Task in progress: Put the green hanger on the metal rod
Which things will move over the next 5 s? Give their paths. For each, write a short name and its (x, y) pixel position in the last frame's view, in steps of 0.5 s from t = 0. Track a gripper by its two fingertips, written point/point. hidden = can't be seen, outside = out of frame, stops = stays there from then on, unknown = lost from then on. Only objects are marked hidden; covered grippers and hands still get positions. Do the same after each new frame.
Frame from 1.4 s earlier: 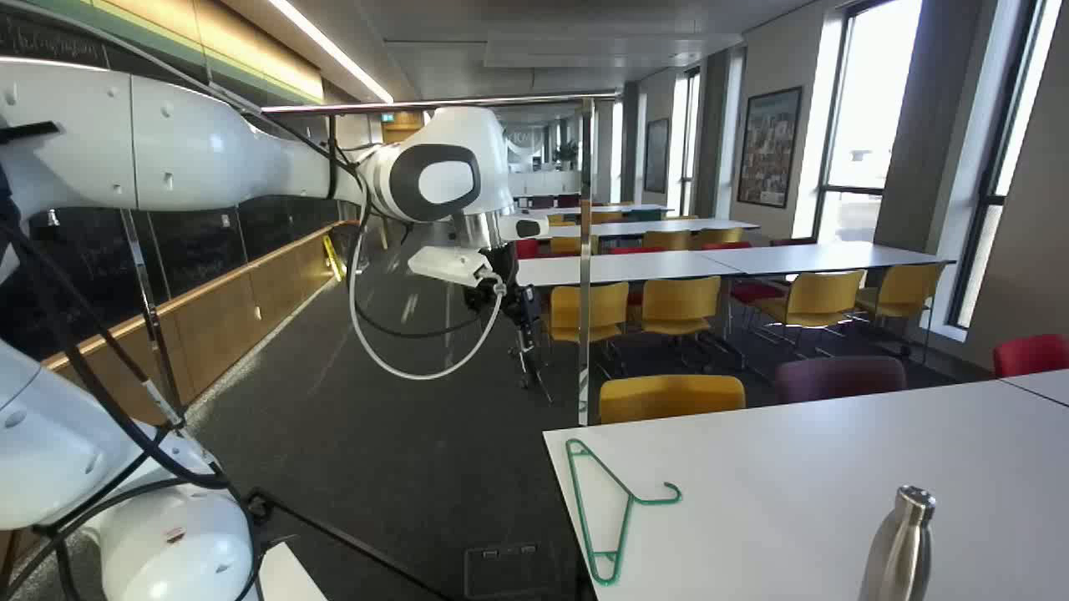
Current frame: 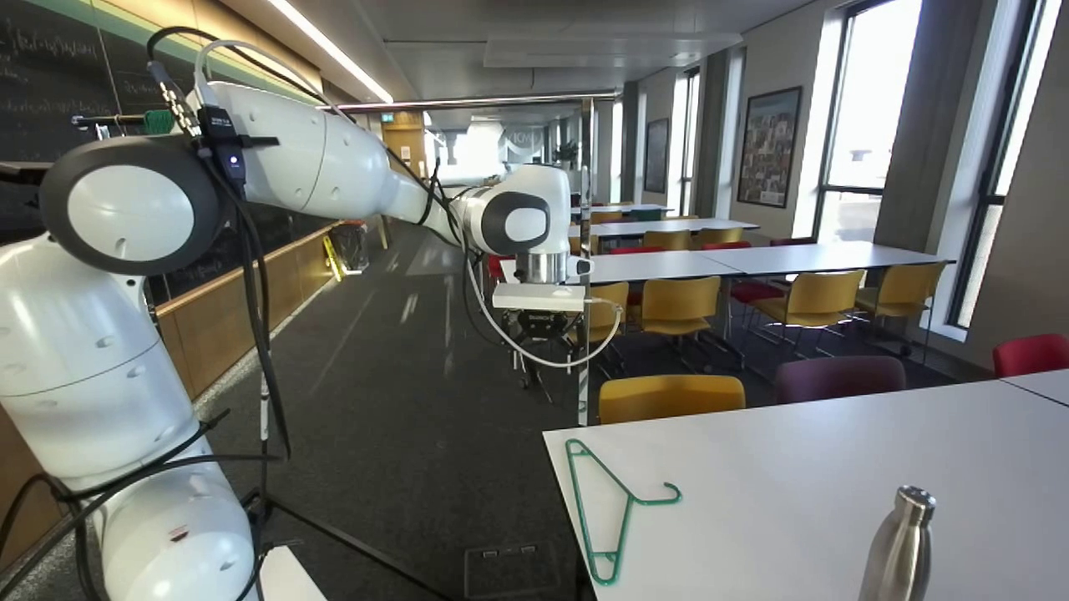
gripper: (569, 372)/(521, 369) (569, 371)/(521, 368) (564, 393)/(517, 389) (569, 422)/(525, 422) (575, 426)/(532, 427) (573, 428)/(531, 429) (580, 450)/(539, 451) (585, 461)/(545, 460) (574, 477)/(534, 474) (575, 482)/(536, 479) (585, 484)/(547, 481)

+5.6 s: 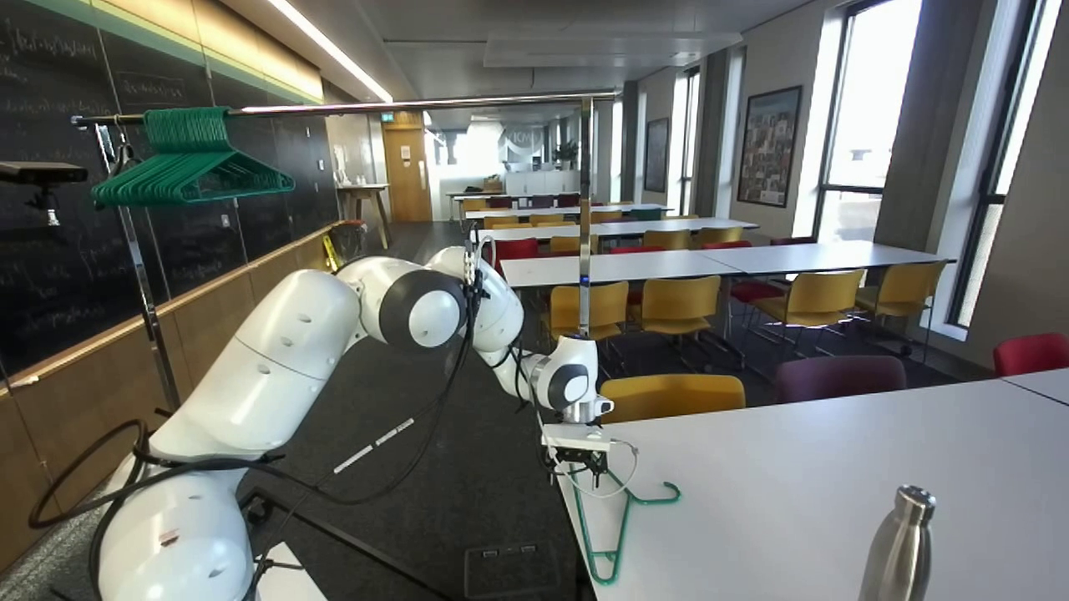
green plastic hanger: (610, 506) (609, 506) (607, 514) (608, 507) (603, 473) (599, 439) (584, 415) (563, 377) (540, 341) (540, 337) (545, 309)
gripper: (593, 487)/(555, 484) (588, 493)/(564, 490) (579, 492)/(575, 492) (583, 486)/(579, 485) (591, 453)/(587, 454) (579, 436)/(575, 437) (564, 420)/(561, 422) (544, 381)/(541, 384) (526, 346)/(523, 349) (525, 343)/(522, 346) (529, 327)/(527, 330)

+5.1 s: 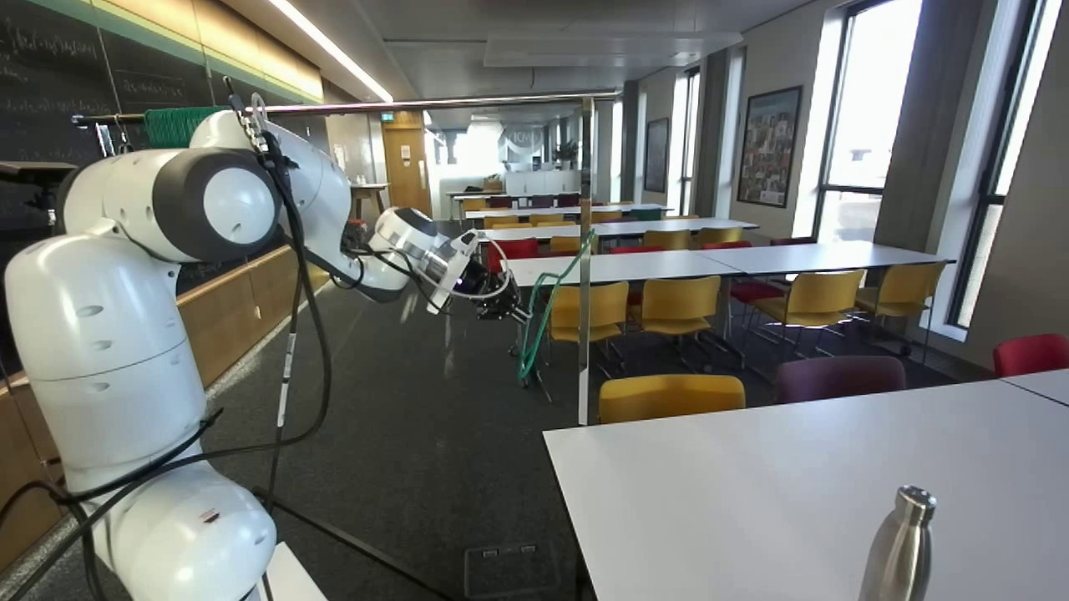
green plastic hanger: (546, 305) (550, 204) (529, 137) (532, 121) (533, 125) (535, 136) (544, 151) (544, 153) (531, 140) (523, 134) (521, 133)
gripper: (532, 317)/(529, 320) (540, 237)/(539, 241) (528, 175)/(528, 179) (534, 152)/(534, 157) (543, 158)/(543, 162) (535, 156)/(535, 160) (538, 183)/(537, 186) (537, 178)/(536, 182) (527, 165)/(526, 169) (516, 165)/(514, 169) (517, 161)/(516, 165)

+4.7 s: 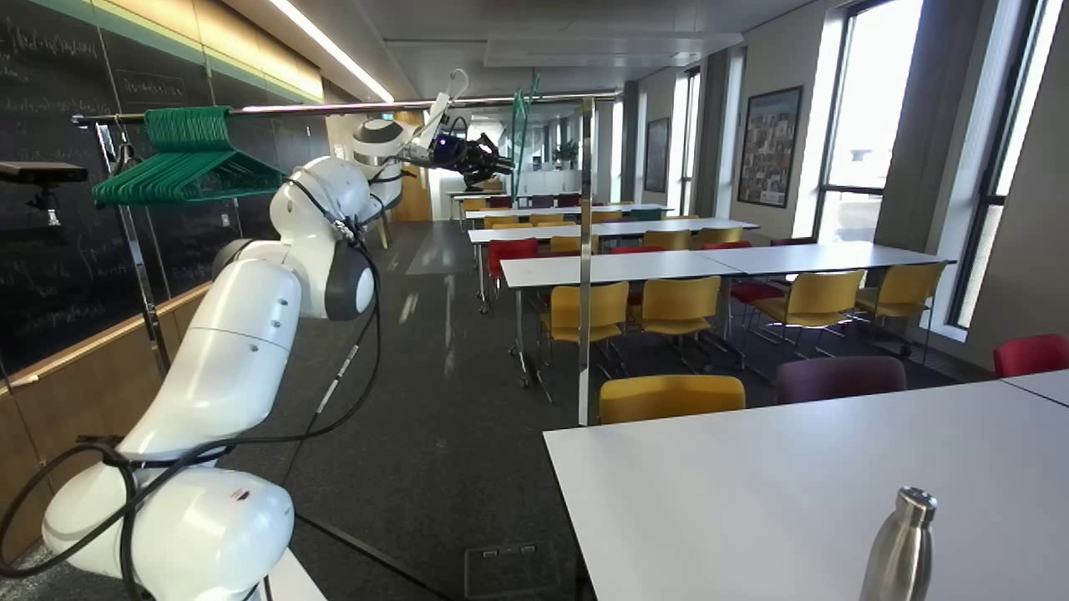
green plastic hanger: (521, 134) (521, 133) (520, 132) (519, 132) (516, 132) (532, 142) (542, 151) (533, 155) (535, 155) (541, 154) (545, 154)
gripper: (515, 164)/(514, 168) (516, 159)/(515, 162) (516, 163)/(515, 167) (515, 165)/(514, 168) (511, 164)/(510, 167) (519, 172)/(517, 177) (509, 165)/(501, 190) (495, 215)/(476, 245) (482, 263)/(458, 282) (482, 246)/(459, 262) (483, 246)/(460, 261)

